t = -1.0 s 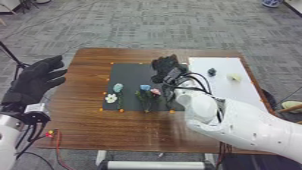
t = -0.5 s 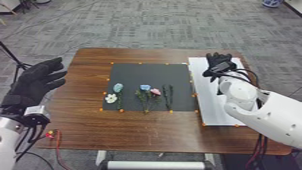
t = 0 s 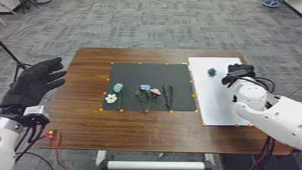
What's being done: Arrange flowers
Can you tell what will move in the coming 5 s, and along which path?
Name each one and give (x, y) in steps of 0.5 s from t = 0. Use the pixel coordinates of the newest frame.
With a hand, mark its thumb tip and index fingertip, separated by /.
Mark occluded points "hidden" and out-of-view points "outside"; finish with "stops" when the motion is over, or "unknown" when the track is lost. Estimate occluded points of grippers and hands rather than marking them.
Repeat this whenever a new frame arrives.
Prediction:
right hand: (223, 83)/(229, 68) (223, 79)/(225, 68) (195, 71)/(196, 61) (166, 79)/(164, 69) (162, 81)/(159, 71) (163, 80)/(161, 70) (163, 79)/(162, 66) (187, 74)/(193, 60) (205, 76)/(210, 64) (196, 79)/(196, 69) (180, 87)/(179, 79)

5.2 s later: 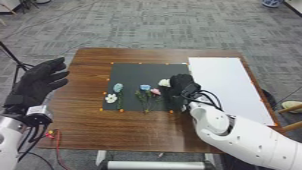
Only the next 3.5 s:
left hand: (67, 81)/(68, 72) (67, 80)/(69, 72) (67, 80)/(69, 72) (65, 78)/(66, 69) (62, 75)/(61, 64) (64, 74)/(62, 62) (71, 76)/(69, 63) (76, 76)/(74, 64)
right hand: (172, 93)/(172, 84) (174, 93)/(175, 82) (172, 91)/(176, 80) (186, 88)/(192, 77) (210, 85)/(216, 74) (224, 83)/(230, 73) (222, 83)/(228, 73) (220, 83)/(226, 73)

